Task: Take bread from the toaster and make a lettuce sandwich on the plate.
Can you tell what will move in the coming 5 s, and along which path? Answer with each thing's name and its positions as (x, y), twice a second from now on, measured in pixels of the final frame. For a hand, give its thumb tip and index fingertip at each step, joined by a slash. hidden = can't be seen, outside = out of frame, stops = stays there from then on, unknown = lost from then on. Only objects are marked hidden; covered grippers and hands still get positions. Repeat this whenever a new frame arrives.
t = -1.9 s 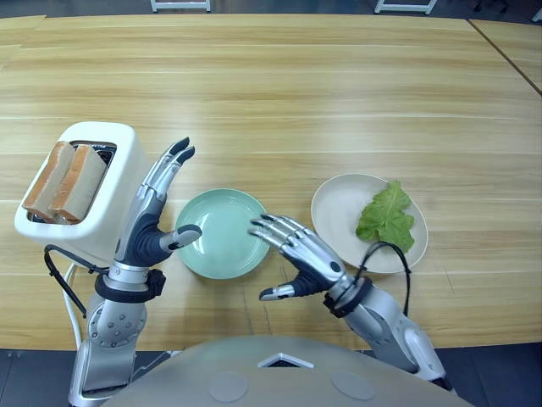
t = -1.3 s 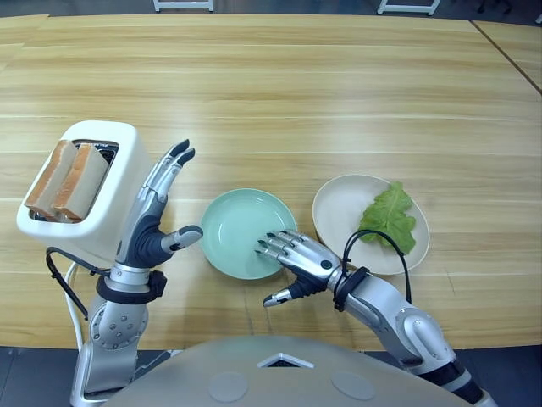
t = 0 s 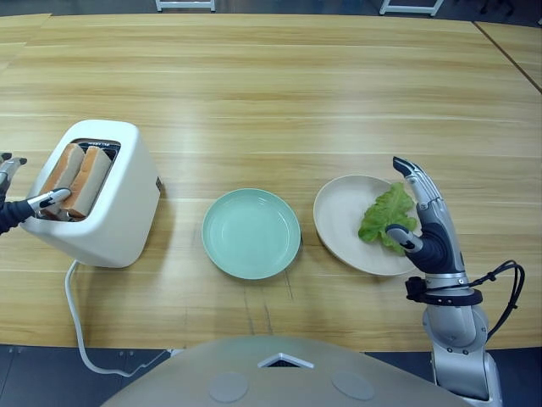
green plate: (250, 233) (250, 233) (250, 233) (250, 233) (250, 233) (250, 233) (250, 233) (250, 233) (250, 233) (267, 245) (269, 240)
white bread slice: (61, 182) (58, 181) (55, 180) (58, 182) (60, 178) (63, 175) (20, 88) (110, 73) (257, 209) (269, 244) (269, 238)
green lettuce leaf: (387, 218) (387, 218) (387, 218) (387, 218) (387, 218) (387, 218) (387, 218) (392, 220) (401, 209) (386, 189) (323, 193)
left robot hand: (70, 192)/(26, 160) (75, 175)/(25, 136) (69, 165)/(14, 123) (73, 180)/(28, 145) (70, 173)/(42, 145) (67, 165)/(56, 145) (4, 61)/(0, 51) (91, 32)/(70, 25) (270, 185)/(273, 169) (271, 212)/(270, 193) (248, 167)/(236, 116)
right robot hand: (387, 228)/(394, 161) (380, 232)/(385, 165) (376, 233)/(381, 166) (374, 234)/(379, 167) (370, 235)/(376, 169) (366, 237)/(372, 170) (376, 237)/(395, 190) (390, 245)/(390, 223) (395, 220)/(397, 198) (381, 199)/(384, 174) (321, 204)/(318, 182)

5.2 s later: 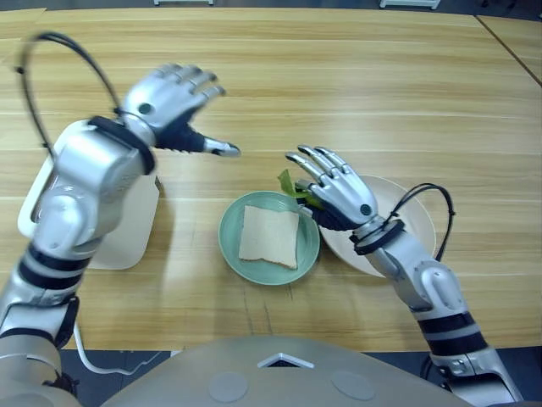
green plate: (269, 238) (269, 238) (269, 238) (269, 238) (269, 238) (269, 238) (269, 238) (266, 234) (263, 227) (263, 227) (262, 209)
white bread slice: (269, 237) (269, 237) (269, 237) (269, 237) (269, 237) (269, 237) (269, 237) (267, 233) (263, 226) (263, 226) (261, 208)
white bread slice: hidden (90, 181) (90, 181) (87, 174) (70, 107) (121, 104) (241, 201) (268, 228) (263, 220) (263, 220) (262, 202)
green lettuce leaf: (302, 194) (260, 225) (266, 231) (275, 229) (277, 229) (276, 229) (275, 230) (273, 226) (270, 218) (270, 218) (269, 200)
left robot hand: (240, 153)/(224, 91) (134, 127)/(97, 71) (108, 177)/(74, 140) (102, 171)/(78, 144) (74, 81)/(57, 69) (124, 67)/(110, 61) (245, 172)/(240, 164) (281, 203)/(271, 186) (277, 200)/(286, 146) (236, 262)/(242, 239) (232, 268)/(236, 251)
right robot hand: (301, 206)/(296, 184) (265, 241)/(256, 224) (272, 257)/(263, 231) (279, 258)/(272, 205) (295, 253)/(292, 173) (305, 267)/(296, 185) (298, 301)/(274, 229) (290, 302)/(265, 241) (288, 279)/(274, 235) (302, 276)/(298, 257) (284, 271)/(282, 256)

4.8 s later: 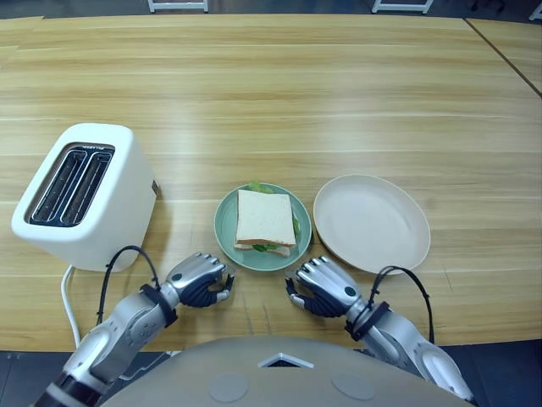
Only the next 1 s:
green plate: (263, 227) (259, 172) (257, 145)
white bread slice: (263, 226) (257, 172) (255, 146)
white bread slice: (263, 220) (259, 164) (258, 137)
green lettuce leaf: (270, 218) (265, 165) (263, 139)
left robot hand: (228, 291)/(232, 272) (239, 224)/(244, 207) (248, 217)/(249, 181)
right robot hand: (290, 294)/(288, 278) (272, 225)/(270, 211) (274, 211)/(277, 173)

